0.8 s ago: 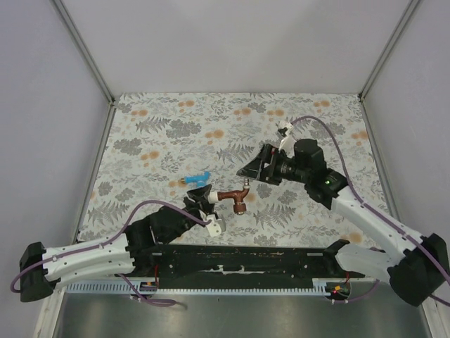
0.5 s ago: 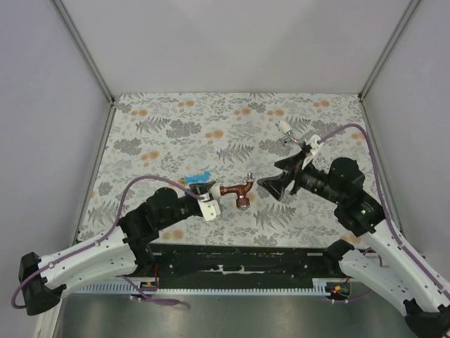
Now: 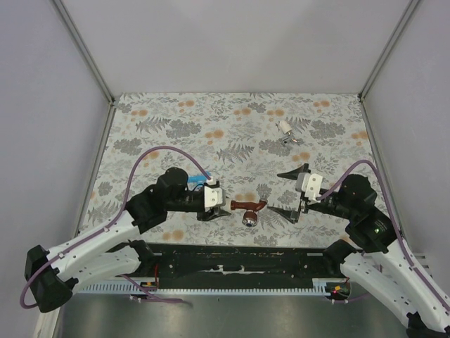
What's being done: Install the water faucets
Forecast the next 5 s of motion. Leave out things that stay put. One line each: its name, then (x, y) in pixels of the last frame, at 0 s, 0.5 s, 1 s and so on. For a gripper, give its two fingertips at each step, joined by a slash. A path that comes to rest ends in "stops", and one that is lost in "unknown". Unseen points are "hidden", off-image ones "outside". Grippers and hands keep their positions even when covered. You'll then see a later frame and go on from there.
brown faucet with white fitting: (245, 210) (247, 213) (248, 213) (238, 215) (225, 194) (240, 171) (262, 153) (267, 150) stops
robot's left gripper: (230, 201)/(230, 213) (233, 206)/(233, 218) (234, 207)/(234, 219) (229, 209)/(229, 221) (216, 187)/(221, 201) (190, 157)/(209, 173) (155, 144)/(180, 149) (143, 144)/(169, 145) (122, 144)/(148, 138) (111, 163)/(137, 155) (114, 175)/(139, 167)
robot's right gripper: (268, 206)/(276, 176) (262, 223)/(262, 192) (254, 226)/(252, 198) (246, 223)/(244, 214) (231, 205)/(233, 198) (252, 182)/(256, 179) (267, 160)/(272, 161) (268, 154)/(283, 164) (313, 152)/(335, 164) (361, 160)/(389, 174) (356, 168)/(385, 180)

